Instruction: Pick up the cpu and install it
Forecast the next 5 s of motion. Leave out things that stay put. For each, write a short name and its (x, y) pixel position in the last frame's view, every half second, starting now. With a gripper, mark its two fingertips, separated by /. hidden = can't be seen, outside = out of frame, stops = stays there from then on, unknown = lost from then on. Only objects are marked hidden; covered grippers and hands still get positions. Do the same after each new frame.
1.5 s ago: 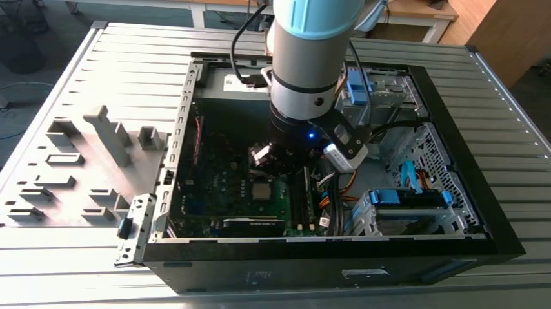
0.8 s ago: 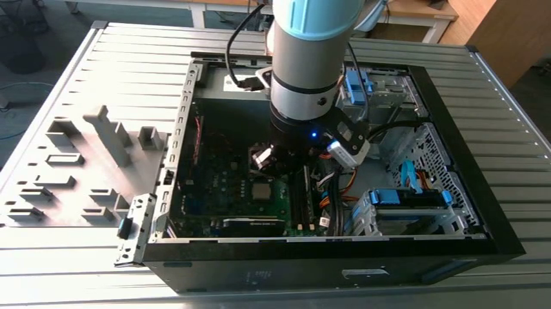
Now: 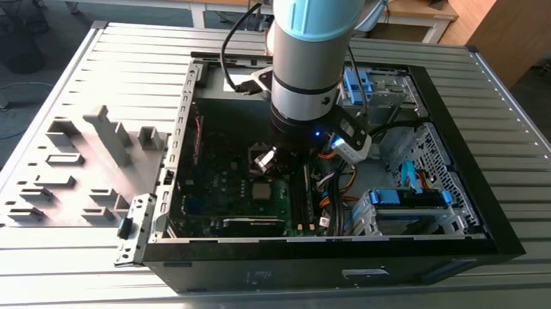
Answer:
gripper: (293, 181)/(293, 182) (293, 181)/(293, 181) (293, 176)/(293, 176) (292, 172)/(292, 172) (293, 170)/(292, 170) (292, 165)/(292, 165) (291, 163)/(291, 163) (289, 162)/(288, 162) stops

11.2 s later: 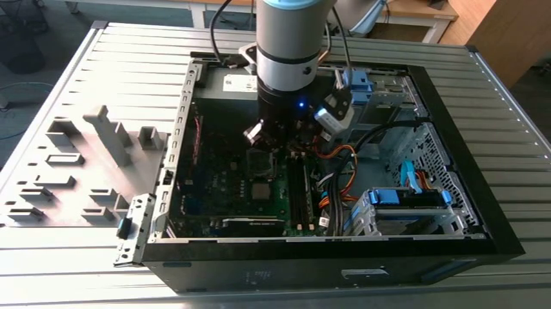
metal CPU socket load plate: (261, 163) (261, 163) (260, 165) (260, 166) (260, 168) (260, 169) (260, 170) (260, 171) (260, 172) (261, 186) (261, 193)
thin metal socket lever: (275, 162) (275, 162) (275, 164) (275, 166) (275, 168) (275, 171) (275, 173) stops
gripper: (282, 156)/(282, 156) (283, 156)/(282, 156) (283, 158)/(283, 158) (283, 161)/(283, 161) (284, 165)/(283, 165) (284, 169)/(284, 169) (284, 173)/(284, 173) (284, 176)/(284, 176) stops

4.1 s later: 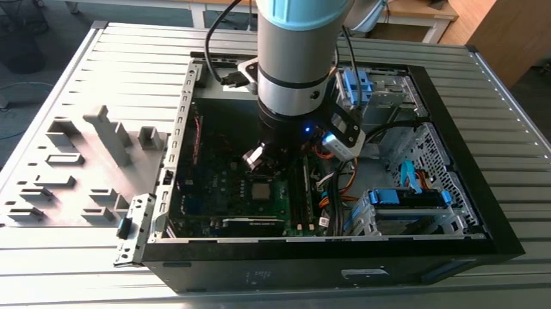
metal CPU socket load plate: (260, 173) (261, 190) stops
gripper: (285, 177)/(285, 177) (286, 177)/(286, 177) (288, 177)/(287, 177) (288, 177)/(288, 177) (288, 176)/(288, 177) (288, 174)/(287, 174) (287, 170)/(287, 170) (287, 166)/(287, 167) (287, 164)/(286, 164) (287, 161)/(286, 161) (286, 159)/(286, 159)

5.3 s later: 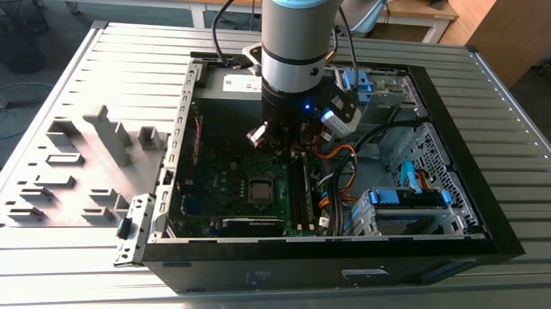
gripper: (286, 158)/(286, 159) (286, 158)/(286, 159) (286, 158)/(286, 158) (286, 155)/(286, 155) (286, 155)/(286, 155) (279, 158)/(279, 158) (274, 165)/(274, 165) stops

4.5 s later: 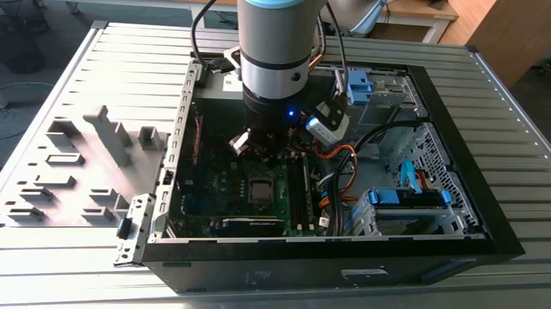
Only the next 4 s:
gripper: (274, 166)/(273, 166) (274, 165)/(274, 165) (274, 164)/(274, 164) (280, 164)/(279, 164) (288, 164)/(288, 164) (294, 162)/(294, 162) (296, 157)/(296, 158) (296, 156)/(296, 156) (295, 152)/(295, 152)

